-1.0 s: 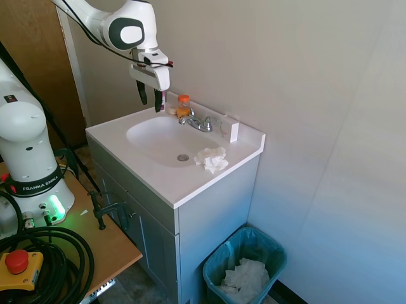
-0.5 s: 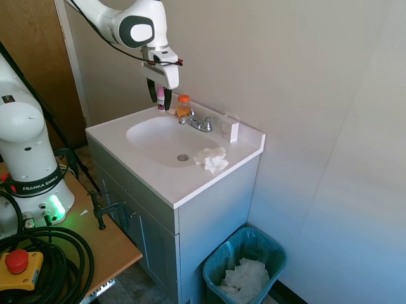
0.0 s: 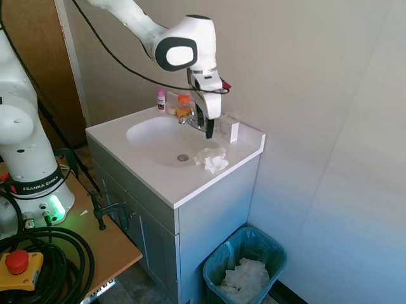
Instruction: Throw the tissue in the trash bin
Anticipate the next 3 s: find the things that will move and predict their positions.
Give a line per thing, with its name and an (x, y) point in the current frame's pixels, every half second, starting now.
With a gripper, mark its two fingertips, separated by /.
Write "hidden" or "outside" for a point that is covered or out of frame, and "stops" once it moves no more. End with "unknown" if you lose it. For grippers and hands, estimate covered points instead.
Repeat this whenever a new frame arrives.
crumpled white tissue: (211, 160) (211, 160) (212, 159) (214, 160) (227, 165) (248, 182) (251, 198)
robot gripper with black fingers: (201, 127)/(209, 139) (216, 152)/(222, 166) (218, 153)/(224, 169) (221, 160)/(224, 166) (235, 167)/(236, 170) (255, 183)/(256, 186) (258, 199)/(258, 202)

